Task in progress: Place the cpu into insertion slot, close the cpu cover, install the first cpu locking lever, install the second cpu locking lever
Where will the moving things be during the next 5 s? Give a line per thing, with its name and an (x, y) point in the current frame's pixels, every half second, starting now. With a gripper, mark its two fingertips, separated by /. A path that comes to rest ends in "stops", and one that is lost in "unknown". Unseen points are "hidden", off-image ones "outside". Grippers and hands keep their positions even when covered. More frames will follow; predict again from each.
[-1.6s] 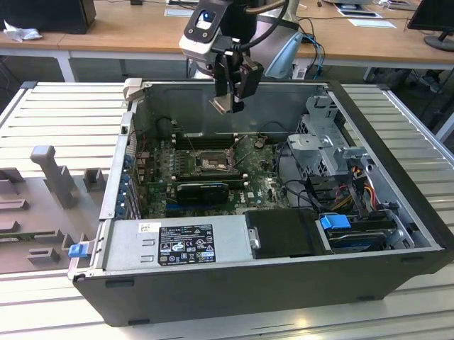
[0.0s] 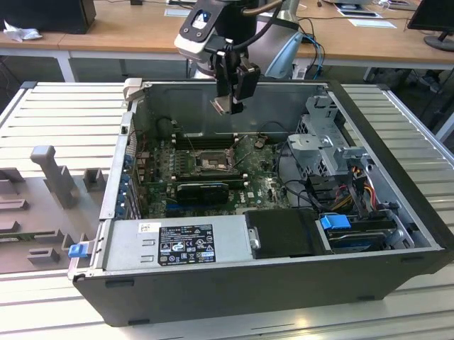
silver cpu chip: (227, 105) (228, 105) (228, 107) (228, 108) (228, 109) (228, 110) (228, 111) (228, 113) (228, 115) (227, 118) (227, 120)
gripper: (235, 113)/(224, 99) (235, 113)/(225, 99) (234, 114)/(226, 100) (234, 116)/(226, 102) (234, 118)/(226, 104) (234, 119)/(226, 104) (233, 120)/(227, 105) (233, 121)/(227, 107) (233, 123)/(227, 109) (232, 127)/(226, 112) (232, 129)/(226, 114)

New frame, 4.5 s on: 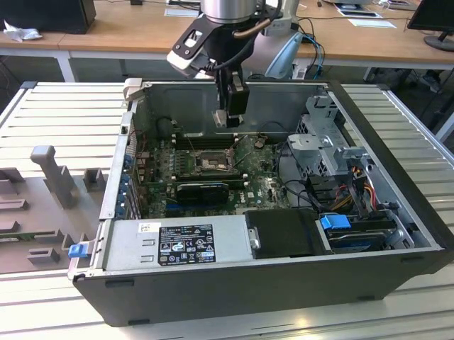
silver cpu chip: (227, 118) (227, 120) (227, 122) (227, 124) (227, 125) (227, 126) (226, 127) stops
gripper: (232, 127)/(226, 112) (232, 129)/(226, 114) (232, 131)/(226, 116) (231, 132)/(226, 117) (231, 134)/(226, 119) (231, 135)/(226, 120) (231, 136)/(226, 121) stops

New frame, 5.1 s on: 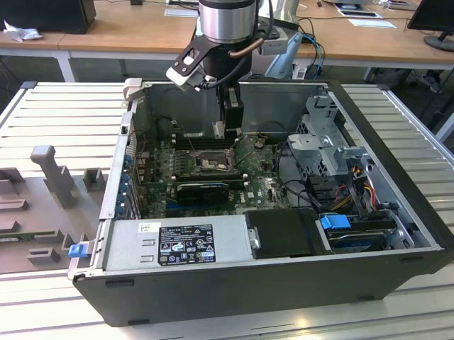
silver cpu chip: (226, 130) (226, 130) (226, 131) (226, 134) (225, 137) (225, 140) (224, 143) (223, 146) (220, 148) (217, 153) (215, 157)
gripper: (230, 139)/(226, 124) (230, 139)/(227, 124) (229, 140)/(228, 125) (229, 143)/(227, 128) (229, 146)/(226, 131) (228, 149)/(226, 134) (227, 152)/(226, 137) (226, 155)/(225, 140) (222, 158)/(221, 143) (219, 162)/(217, 147) (216, 165)/(214, 150)

